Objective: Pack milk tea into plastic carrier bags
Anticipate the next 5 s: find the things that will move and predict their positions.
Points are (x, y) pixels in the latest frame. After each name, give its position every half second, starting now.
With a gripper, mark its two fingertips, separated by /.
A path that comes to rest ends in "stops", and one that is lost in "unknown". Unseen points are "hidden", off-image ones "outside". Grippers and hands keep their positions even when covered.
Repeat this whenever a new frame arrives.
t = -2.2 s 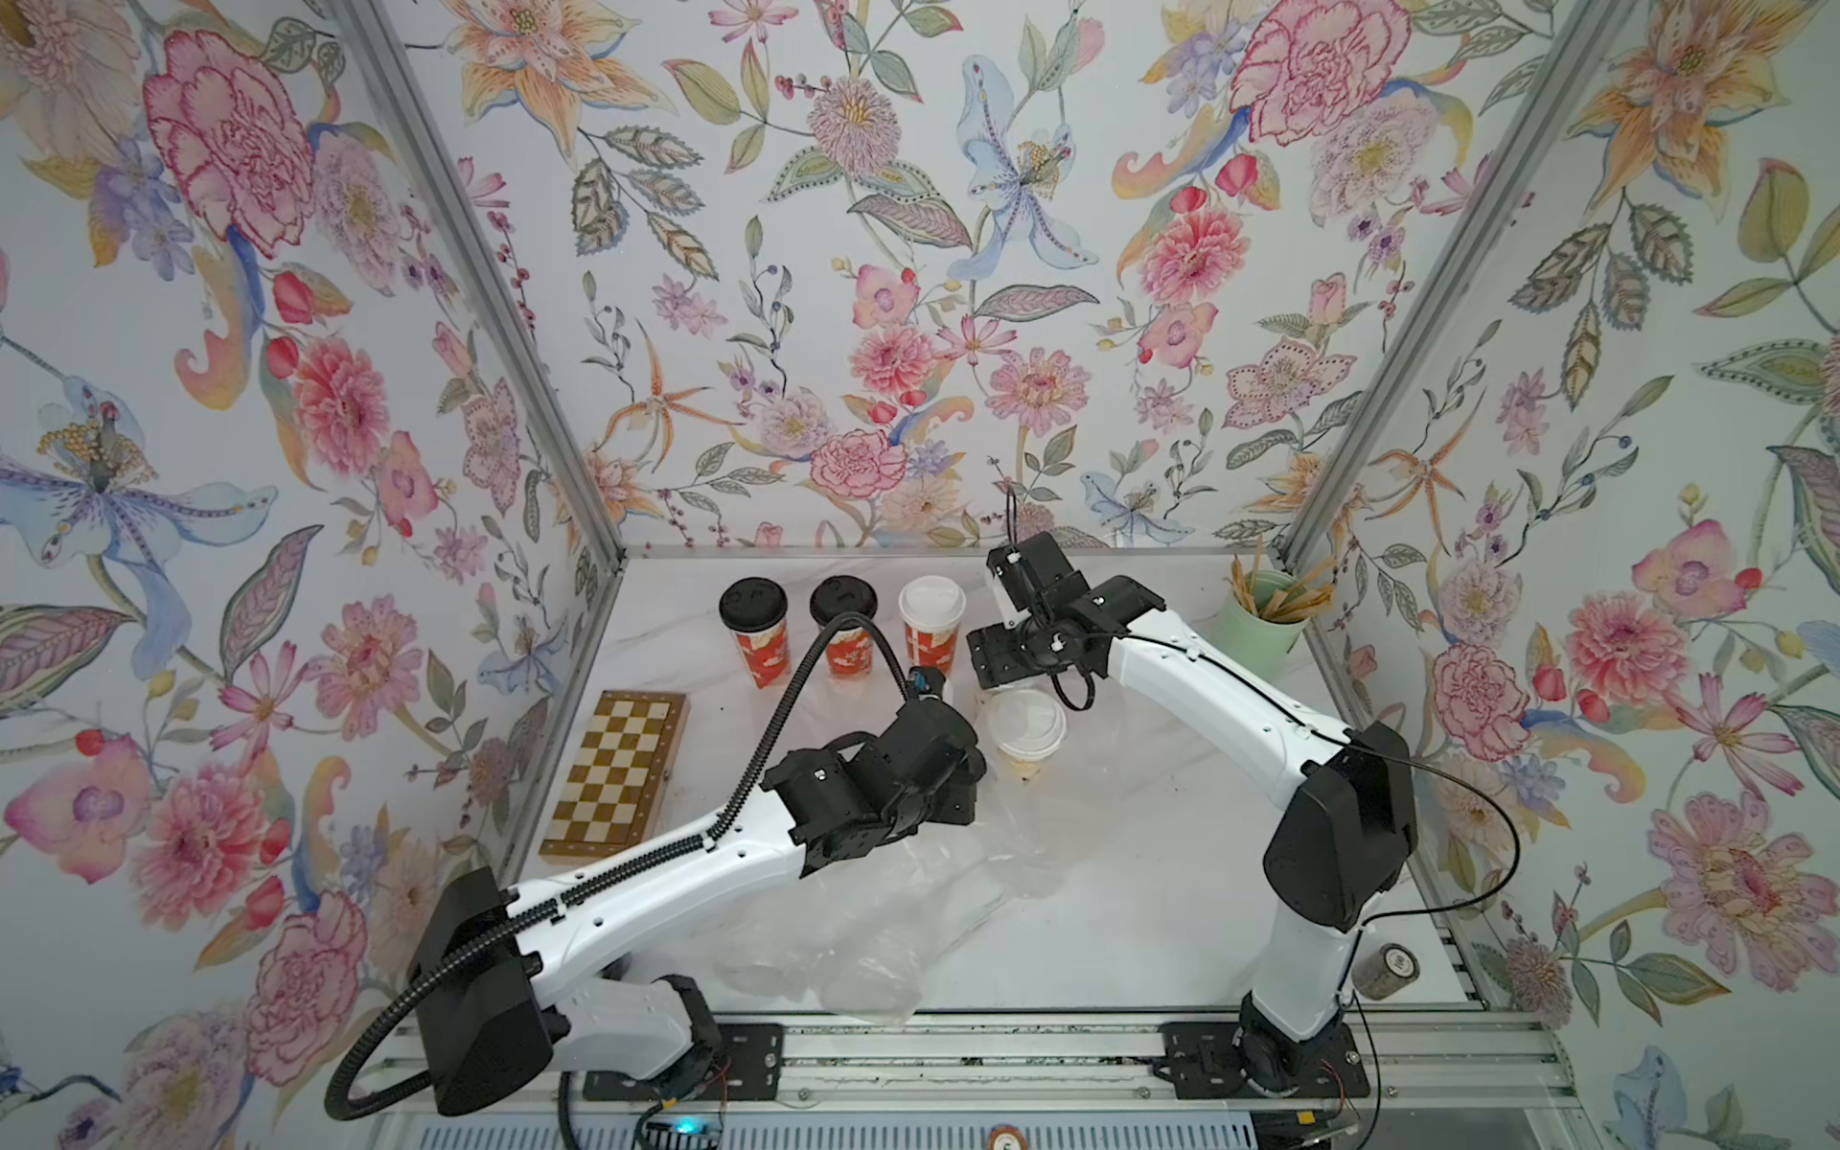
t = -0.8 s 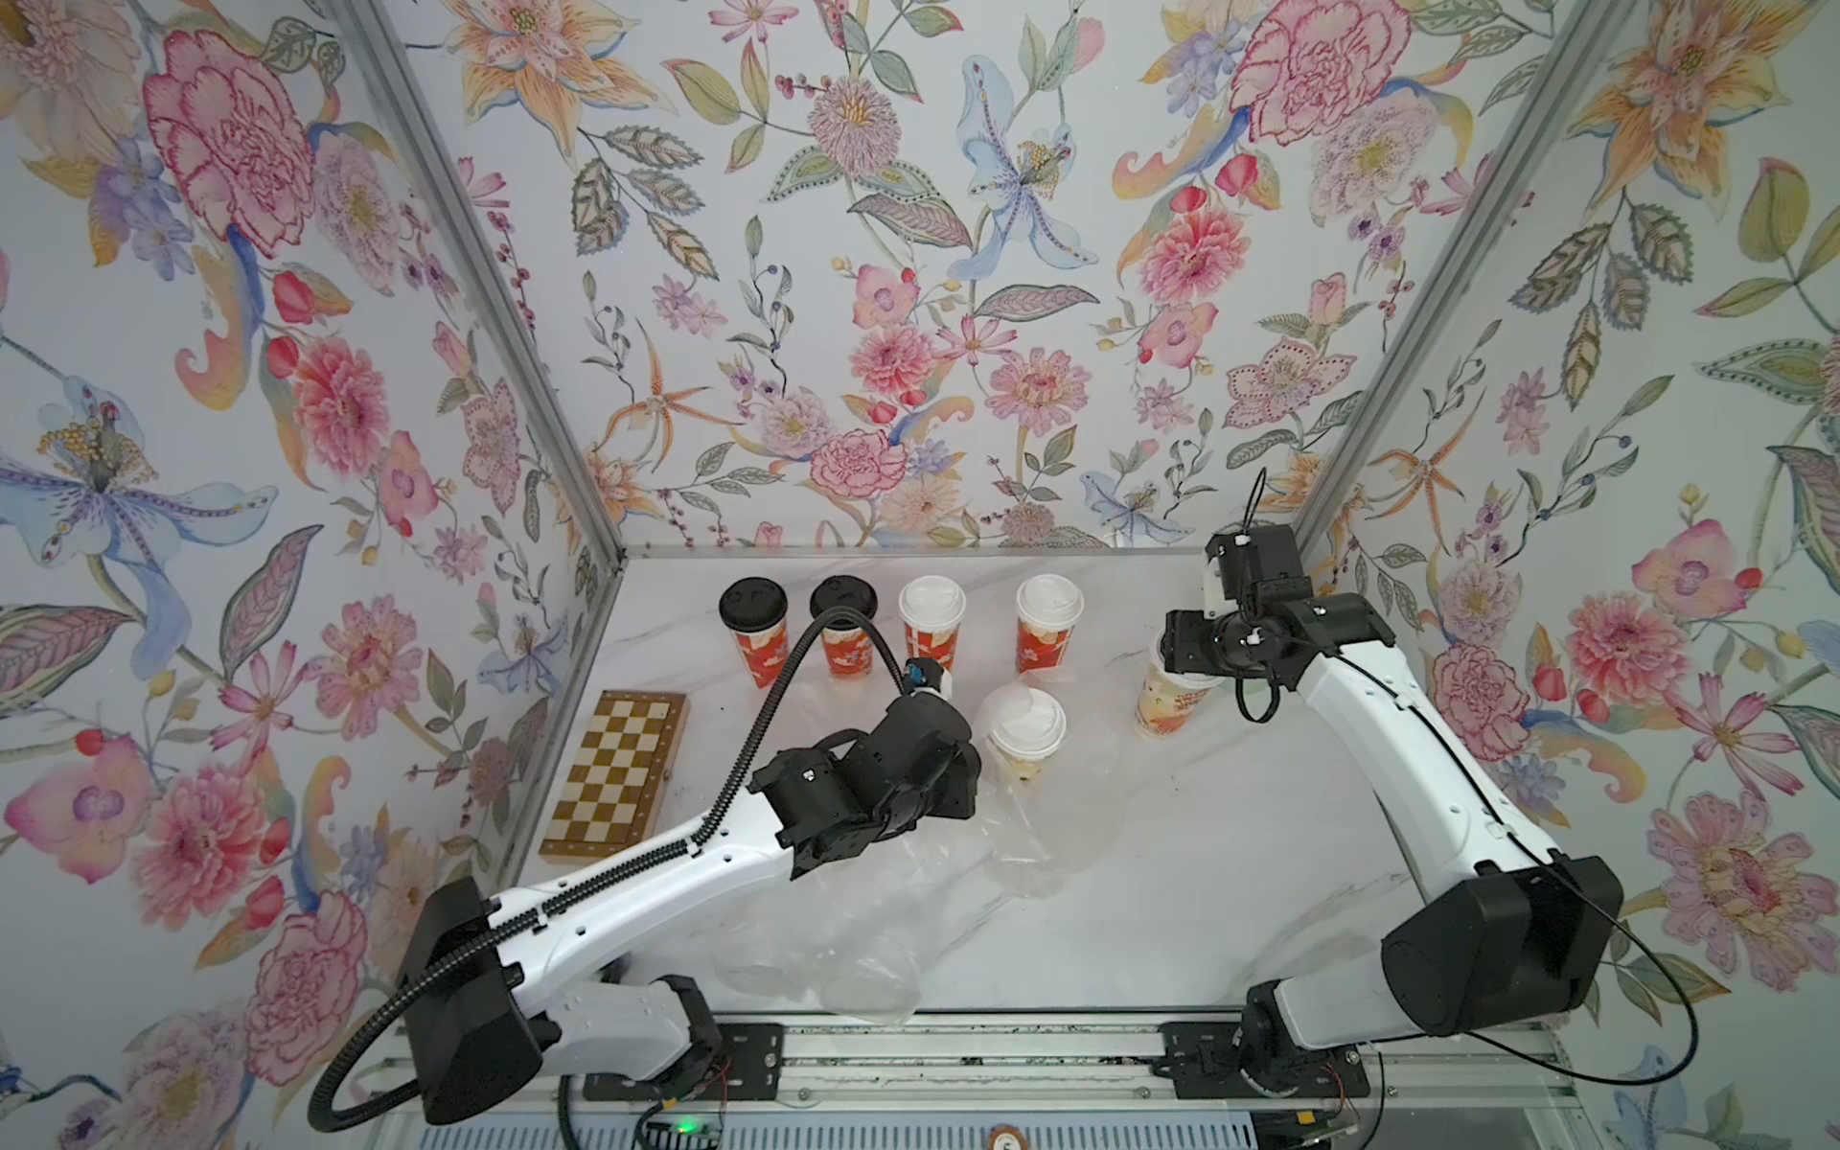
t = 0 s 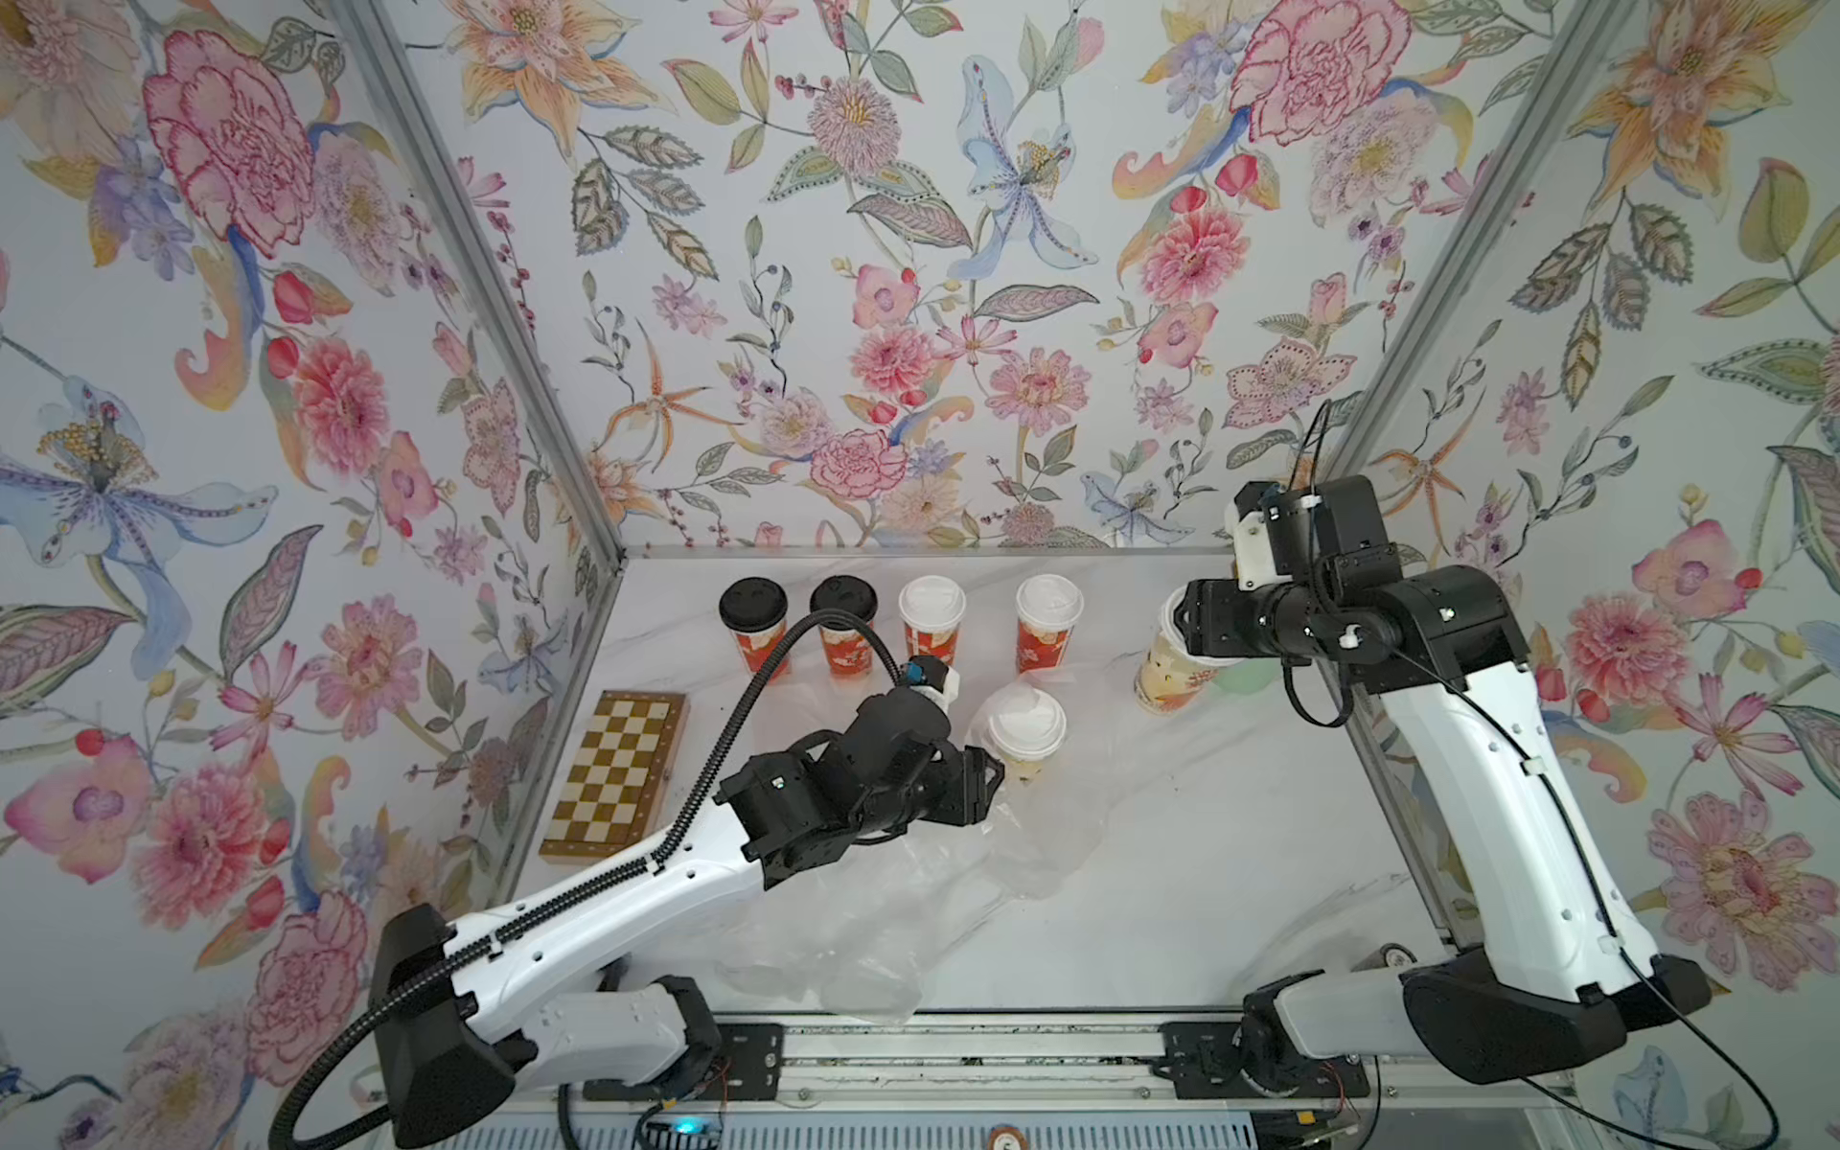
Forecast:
beige milk tea cup with white lid: (1179, 653) (1167, 644) (1113, 676) (1085, 730) (1058, 785) (1048, 802) (1037, 821) (1033, 829) stops
right gripper: (1182, 595)/(1185, 650) (1179, 589)/(1187, 653) (1130, 635)/(1170, 704) (1088, 683)/(1121, 747) (1046, 730)/(1072, 791) (1032, 754)/(1056, 819) (1018, 775)/(1036, 839) (1011, 782)/(1030, 845) (1007, 775)/(1027, 838) (1026, 730)/(1043, 791) (1092, 693)/(1104, 747)

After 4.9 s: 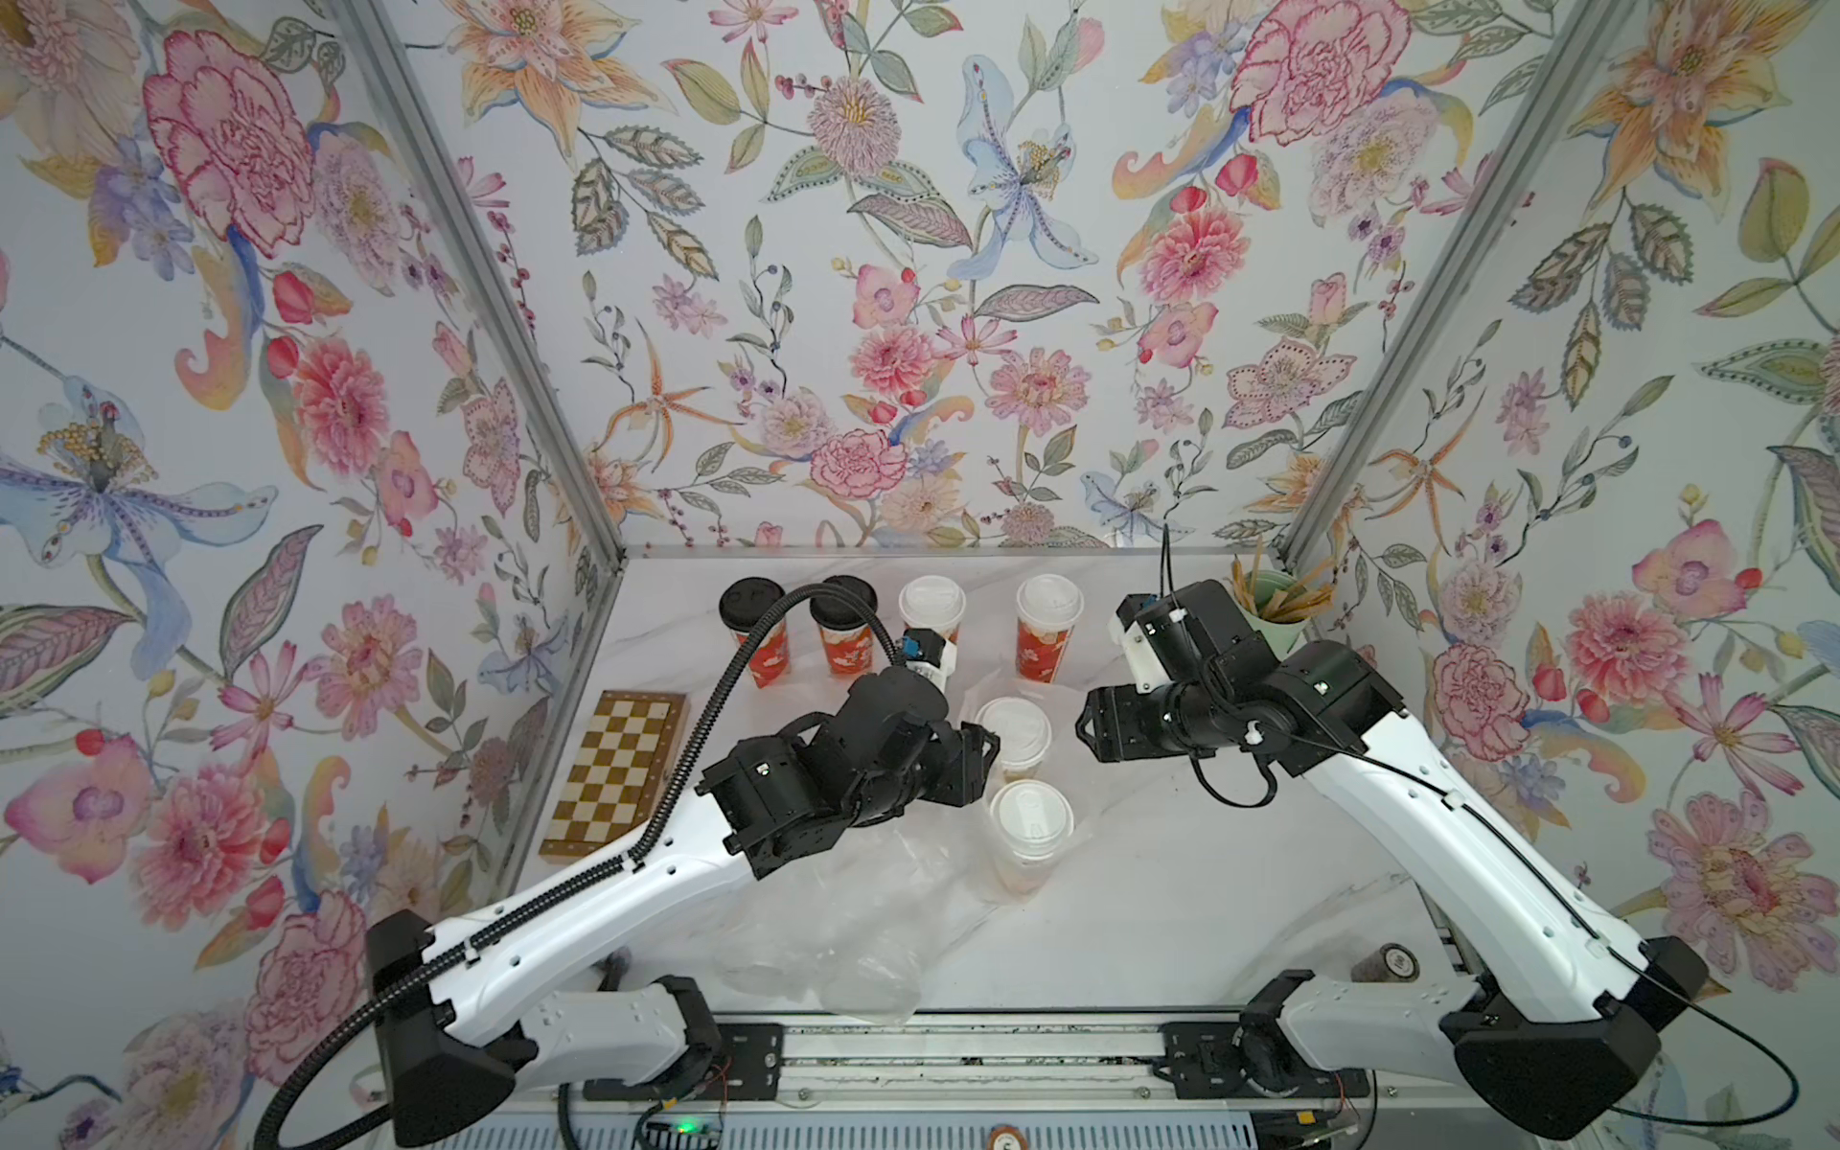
brown wrapped straw: (1265, 598) hidden (1265, 598) (1265, 598) (1265, 598) (1266, 580) (1253, 548) (1174, 589) (1079, 647) (1025, 666) (1001, 689)
left gripper: (1000, 739)/(995, 753) (992, 717)/(986, 731) (985, 697)/(979, 711) (990, 691)/(982, 705) (992, 690)/(983, 704) (991, 693)/(982, 708) (988, 695)/(980, 710) (997, 688)/(989, 703) (995, 665)/(989, 679) (994, 645)/(988, 660) (990, 638)/(985, 653)
right gripper: (1084, 704)/(1095, 759) (1150, 635)/(1162, 682) (1258, 547)/(1262, 583) (1252, 531)/(1257, 566) (1240, 543)/(1248, 564) (1252, 514)/(1260, 531) (1268, 470)/(1274, 486) (1201, 539)/(1210, 551) (1099, 573)/(1110, 591) (1042, 585)/(1053, 608) (1018, 609)/(1028, 630)

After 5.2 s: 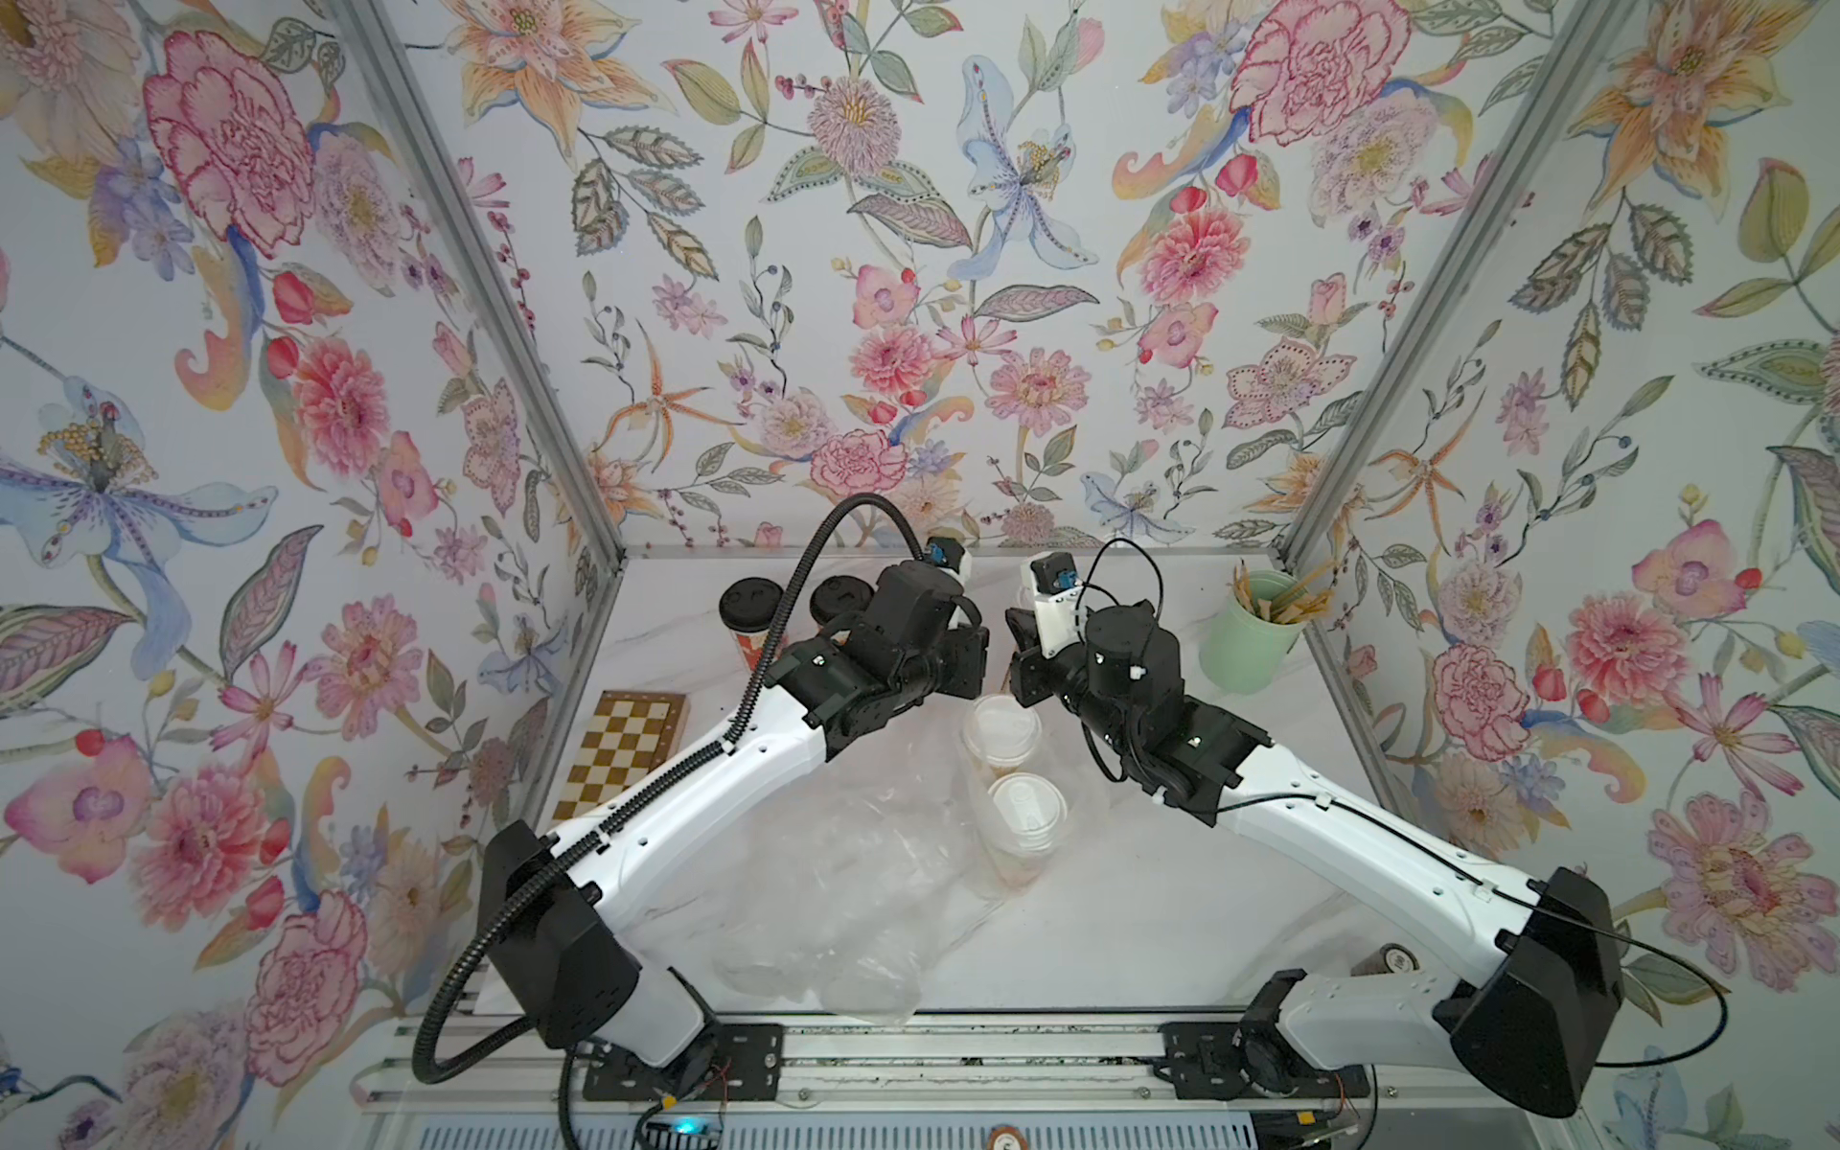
brown wrapped straw: (1282, 609) (1282, 609) (1282, 609) (1282, 609) hidden hidden hidden hidden hidden (1228, 569) (1175, 625)
left gripper: (989, 635)/(983, 650) (989, 635)/(983, 650) (980, 640)/(974, 654) (971, 648)/(965, 662) (969, 666)/(963, 680) (966, 684)/(960, 699) (968, 684)/(962, 699) (973, 688)/(967, 702) (982, 696)/(976, 710) (991, 704)/(985, 718) (1001, 747)/(995, 762)
right gripper: (1009, 618)/(1018, 638) (996, 669)/(1004, 706) (1026, 629)/(1042, 671) (1070, 592)/(1091, 637) (1160, 591)/(1171, 630) (1251, 589)/(1251, 624) (1245, 593)/(1247, 617) (1244, 591)/(1247, 607) (1248, 579)/(1251, 595) (1252, 568)/(1255, 583) (1206, 599)/(1215, 618)

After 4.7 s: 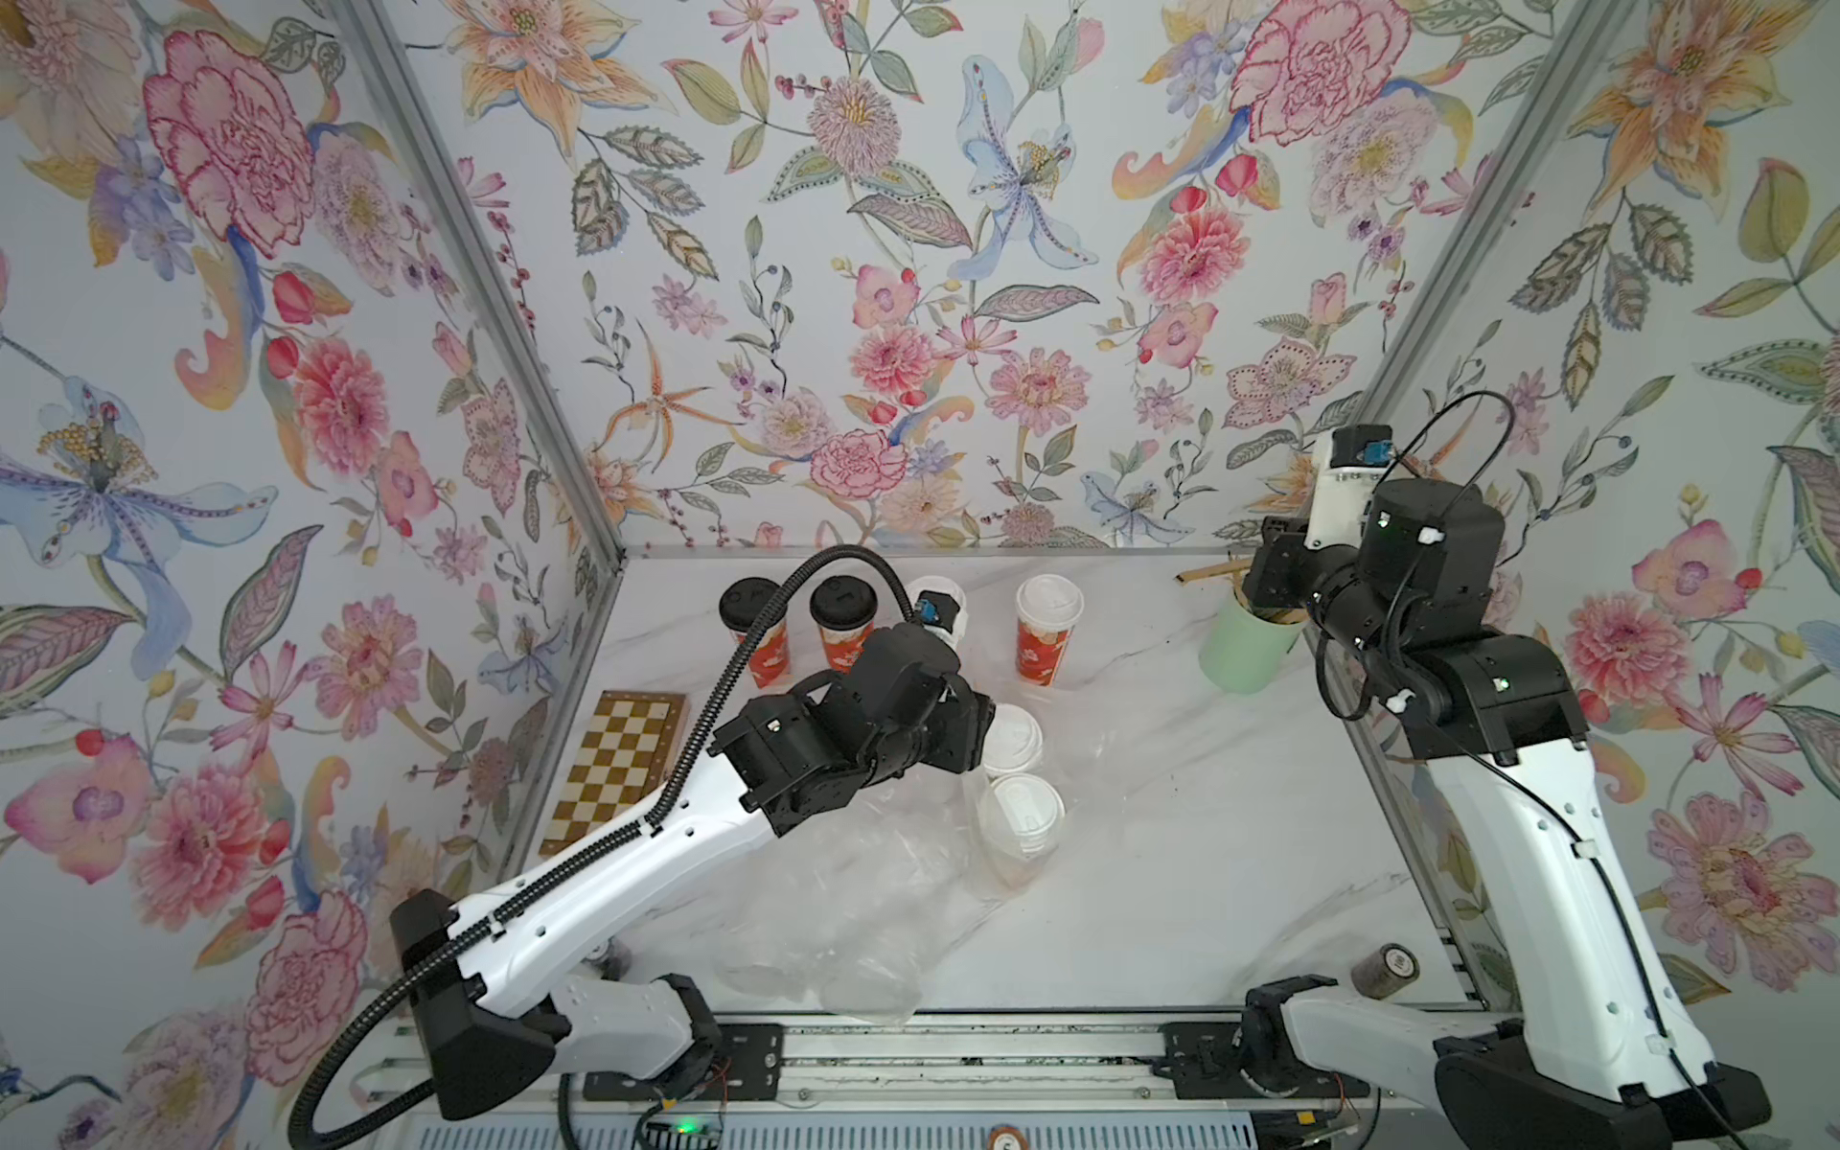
brown wrapped straw: (1228, 569) (1140, 663) (1079, 737) (1058, 782) (1038, 828) (1045, 823) (1040, 831) (1042, 830) (1047, 833) (1046, 843) (1028, 863)
left gripper: (995, 707)/(989, 722) (1006, 774)/(1000, 788) (1012, 816)/(1007, 830) (1014, 820)/(1008, 835) (1015, 825)/(1009, 839) (1010, 827)/(1005, 842) stops
right gripper: (1254, 563)/(1256, 578) (1174, 623)/(1188, 644) (1114, 678)/(1134, 702) (1080, 727)/(1100, 748) (1046, 776)/(1067, 793) (1051, 769)/(1073, 789) (1048, 778)/(1069, 796) (1057, 774)/(1077, 793) (1059, 776)/(1079, 793) (1047, 789)/(1066, 807) (1018, 811)/(1031, 832)

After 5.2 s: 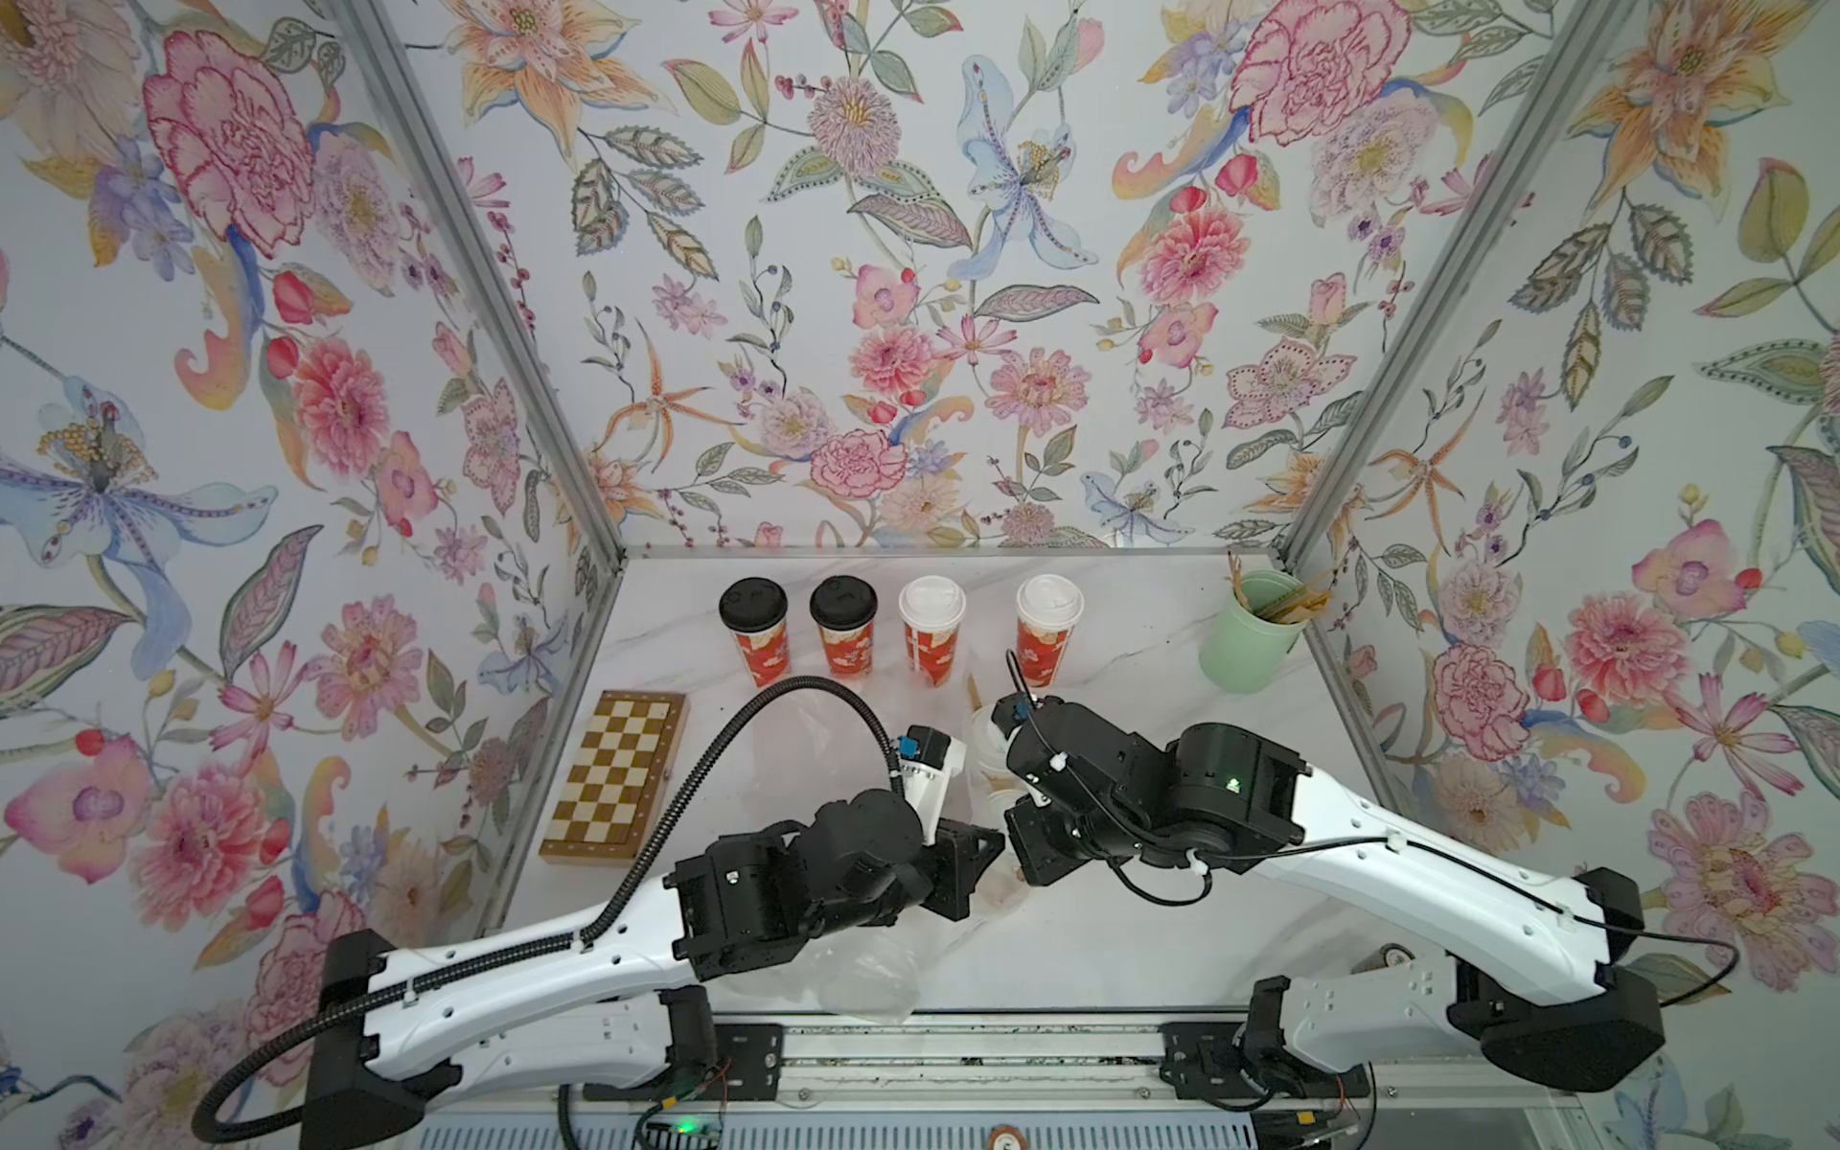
beige milk tea cup with white lid: (1006, 747) (1006, 747) (1006, 747) (1006, 747) (1006, 747) (1024, 748) (1070, 750) (1161, 658) (1156, 630) (1150, 601) (1144, 572)
beige milk tea cup with white lid: (1009, 842) (1009, 842) (1009, 842) (1009, 845) (1009, 845) (1030, 840) (1084, 828) (1164, 727) (1158, 692) (1151, 656) (1144, 621)
clear plastic carrier bag: (1009, 805) (1009, 805) (1009, 805) (1015, 802) (1015, 802) (1035, 800) (1084, 796) (1167, 696) (1162, 663) (1156, 631) (1150, 598)
brown wrapped straw: (977, 722) (977, 722) (977, 722) (977, 722) (977, 722) (977, 722) hidden (1141, 621) (1136, 604) (1130, 586) (1124, 569)
brown wrapped straw: (1021, 871) (1012, 885) (1015, 885) (1015, 888) (1015, 888) (1040, 877) (1104, 848) (1176, 753) (1170, 715) (1164, 677) (1159, 638)
left gripper: (1003, 837)/(998, 848) (1006, 837)/(1000, 848) (1009, 837)/(1003, 848) (1006, 750)/(1000, 765) (997, 754)/(991, 768) (1011, 740)/(1005, 754) (1058, 699)/(1052, 713) (1118, 618)/(1113, 632) (1118, 586)/(1113, 600) (1118, 555)/(1113, 567) (1118, 523)/(1113, 535)
right gripper: (1006, 819)/(1018, 842) (1003, 828)/(1012, 848) (1009, 802)/(1021, 819) (1075, 730)/(1084, 747) (1070, 750)/(1077, 765) (1086, 742)/(1092, 757) (1136, 693)/(1141, 707) (1242, 638)/(1248, 653) (1236, 606)/(1241, 620) (1230, 573)/(1234, 587) (1225, 540)/(1228, 555)

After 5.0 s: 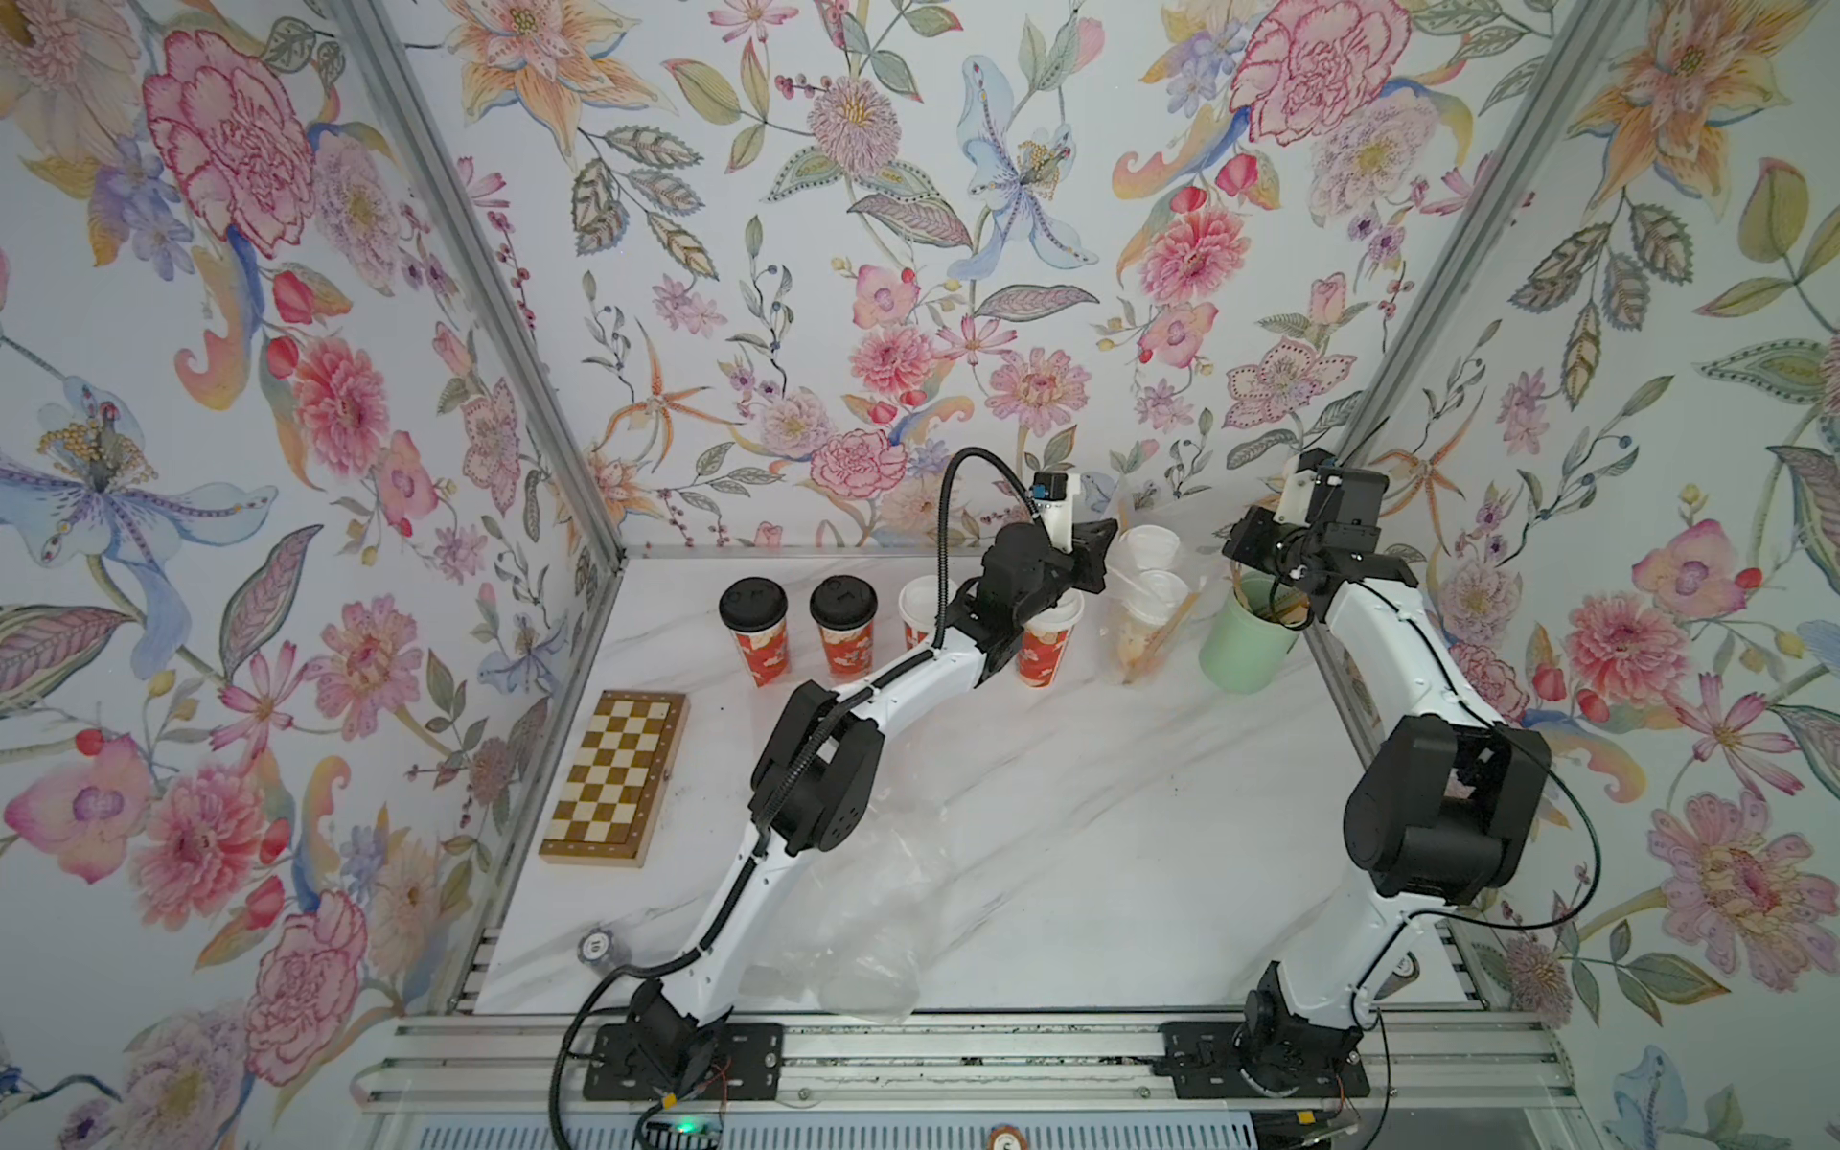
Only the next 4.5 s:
clear plastic carrier bag: (857, 903) (857, 903) (857, 903) (857, 903) (857, 903) (855, 905) (851, 911) (911, 917) (1035, 871) (1069, 773)
left gripper: (1118, 523)/(1113, 535) (1096, 527)/(1107, 535) (1066, 512)/(1091, 518) (1006, 586)/(1021, 605) (937, 683)/(945, 712) (908, 736)/(916, 764) (949, 753)/(955, 779) (940, 765)/(946, 791) (891, 756)/(897, 782) (901, 689)/(897, 717)
right gripper: (1225, 540)/(1228, 555) (1227, 516)/(1237, 545) (1230, 497)/(1247, 541) (1129, 575)/(1155, 621) (1009, 737)/(1041, 769) (945, 865)/(972, 882) (926, 888)/(937, 897) (992, 840)/(1000, 851) (1089, 776)/(1098, 788) (1128, 731)/(1137, 742)

